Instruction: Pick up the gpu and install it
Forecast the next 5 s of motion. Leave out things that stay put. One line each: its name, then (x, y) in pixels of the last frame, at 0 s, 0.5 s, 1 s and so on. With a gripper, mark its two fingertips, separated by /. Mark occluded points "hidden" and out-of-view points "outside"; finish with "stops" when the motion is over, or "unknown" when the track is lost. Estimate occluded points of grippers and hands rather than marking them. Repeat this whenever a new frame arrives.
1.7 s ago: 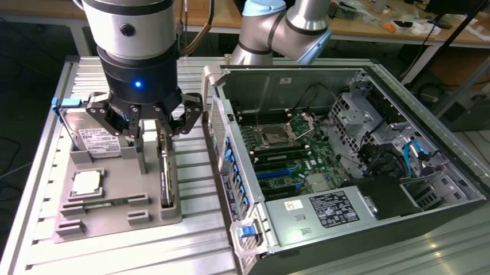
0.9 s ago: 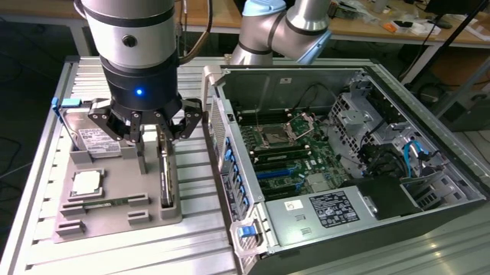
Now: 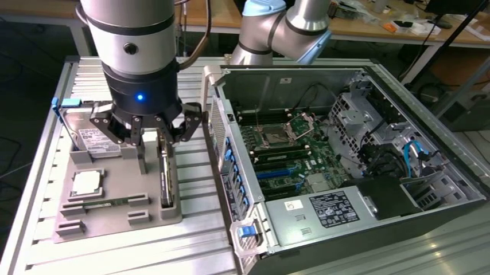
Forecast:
gripper: (170, 154)/(144, 155) (170, 155)/(145, 157) (170, 157)/(145, 158) (170, 158)/(145, 160) (170, 160)/(145, 161) (170, 161)/(146, 162) (171, 162)/(146, 164) (173, 165)/(148, 166) (174, 167)/(150, 169) (176, 171)/(153, 173) (177, 173)/(155, 175)

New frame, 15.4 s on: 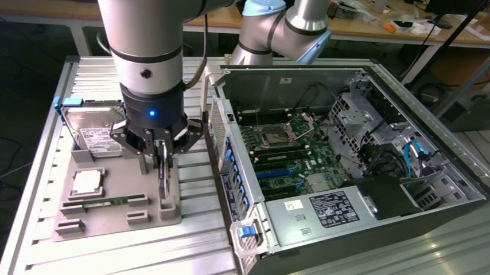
graphics card: (163, 163) (163, 161) (162, 159) (162, 158) (162, 157) (162, 157) (162, 156) (161, 154) (161, 152) (161, 149) (160, 147)
gripper: (170, 164)/(159, 165) (169, 161)/(159, 161) (169, 159)/(159, 160) (169, 159)/(159, 160) (169, 159)/(158, 159) (169, 159)/(158, 159) (169, 157)/(158, 157) (169, 154)/(158, 155) (168, 152)/(157, 153) (168, 150)/(157, 150) (168, 147)/(156, 148)

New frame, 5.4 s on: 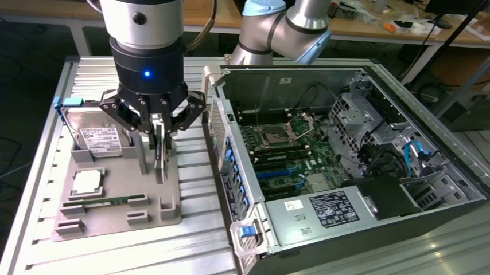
graphics card: (160, 145) (160, 143) (159, 142) (159, 140) (158, 138) (158, 136) (158, 133) (157, 131) (157, 129) (157, 127) (156, 124)
gripper: (167, 145)/(156, 146) (167, 143)/(155, 144) (167, 142)/(155, 142) (166, 140)/(154, 140) (166, 138)/(154, 139) (166, 136)/(153, 137) (165, 135)/(153, 135) (165, 133)/(152, 133) (165, 130)/(152, 131) (165, 127)/(151, 128) (164, 124)/(151, 124)

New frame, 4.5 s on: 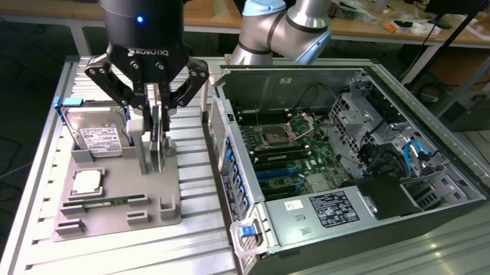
graphics card: (157, 127) (156, 124) (156, 120) (155, 115) (164, 112) (172, 109) (180, 105) (189, 102) (198, 101) (208, 100) (218, 100)
gripper: (165, 127)/(151, 128) (164, 124)/(151, 124) (164, 120)/(150, 121) (163, 115)/(149, 116) (163, 109)/(148, 109) (166, 109)/(152, 109) (176, 108)/(162, 108) (192, 104)/(178, 104) (201, 100)/(187, 100) (212, 100)/(199, 100) (225, 99)/(213, 99)

